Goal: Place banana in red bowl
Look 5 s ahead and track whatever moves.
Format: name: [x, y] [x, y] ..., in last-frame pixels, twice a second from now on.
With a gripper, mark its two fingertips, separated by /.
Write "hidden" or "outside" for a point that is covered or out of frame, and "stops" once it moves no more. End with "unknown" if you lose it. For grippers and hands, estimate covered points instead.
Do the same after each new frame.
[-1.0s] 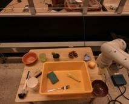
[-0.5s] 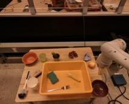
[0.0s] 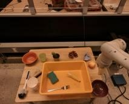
robot's right gripper: [99, 74]/[96, 62] [99, 74]/[96, 62] [99, 74]/[96, 62] [99, 74]/[96, 62] [96, 71]/[94, 60] [89, 67]/[89, 56] [86, 70]/[85, 58] [76, 76]/[74, 64] [73, 80]/[72, 69] [73, 78]/[72, 68] [73, 78]/[72, 68]

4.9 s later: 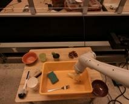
small yellow banana: [74, 77] [74, 77] [74, 77] [74, 76] [74, 74] [73, 72] [63, 64] [52, 57] [41, 51] [41, 52] [32, 50]
robot's right gripper: [73, 78]/[72, 68] [74, 78]/[73, 68] [74, 79]/[72, 69] [73, 78]/[72, 73] [73, 75]/[73, 74] [74, 70]/[74, 69] [69, 62]/[68, 61] [53, 54]/[53, 53] [44, 49]/[43, 48] [44, 49]/[43, 49] [35, 48]/[34, 47]

